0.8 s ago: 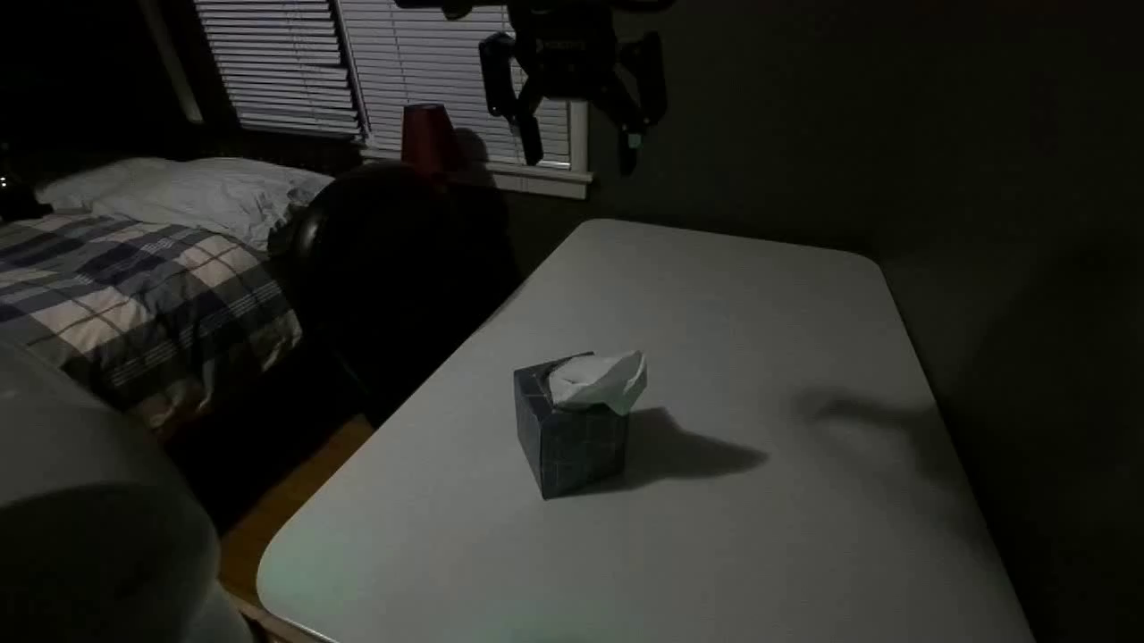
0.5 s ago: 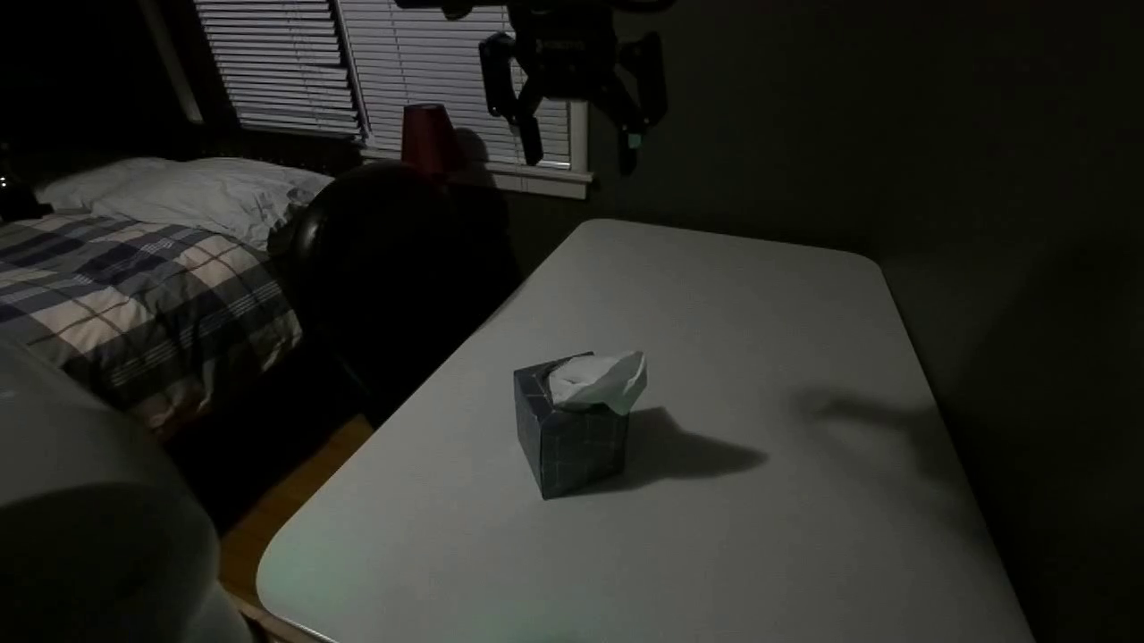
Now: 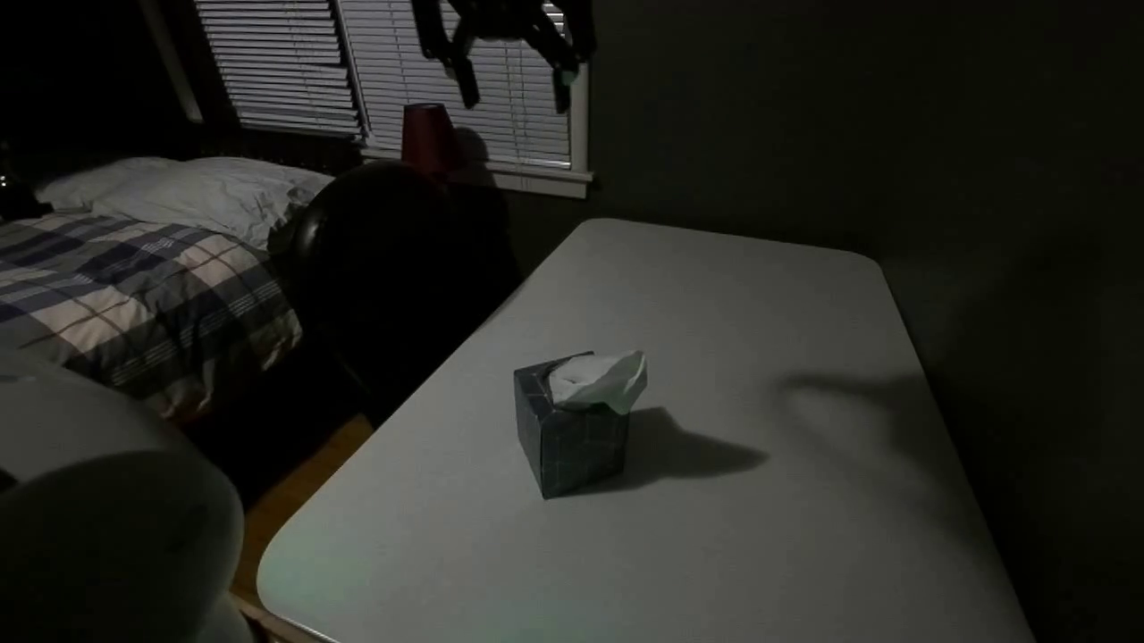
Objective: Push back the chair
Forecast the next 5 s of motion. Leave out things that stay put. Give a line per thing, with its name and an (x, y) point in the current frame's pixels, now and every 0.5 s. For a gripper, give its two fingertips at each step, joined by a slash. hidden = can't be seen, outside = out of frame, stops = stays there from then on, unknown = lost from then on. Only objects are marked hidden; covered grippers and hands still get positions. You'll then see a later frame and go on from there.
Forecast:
black office chair: (397, 289) (397, 289) (397, 289) (397, 289) (397, 289) (396, 290) (386, 293) (371, 296) (348, 302) (331, 306) (329, 307)
gripper: (560, 109)/(476, 106) (427, 19)/(341, 28) (408, 82)/(342, 100) (404, 124)/(344, 140) (404, 156)/(355, 180) (414, 182)/(381, 215) (393, 190)/(369, 226) (368, 186)/(345, 221) (326, 172)/(293, 201) (255, 147)/(208, 167) (347, 154)/(304, 173)

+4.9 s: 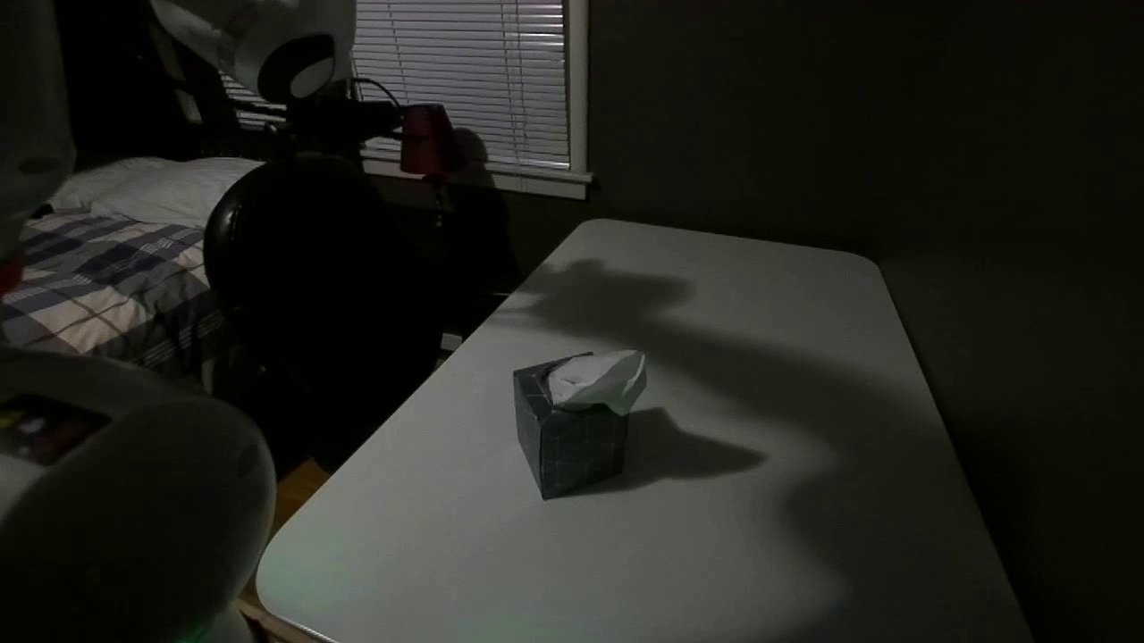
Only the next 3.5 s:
black office chair: (329, 307) (328, 307) (327, 307) (316, 311) (298, 315) (287, 317) stops
gripper: (335, 148)/(291, 166) (335, 191)/(296, 213) (304, 201)/(265, 224) (288, 203)/(243, 221) (238, 186)/(188, 198) (320, 171)/(277, 187) (449, 207)/(407, 224) (470, 229)/(416, 235)

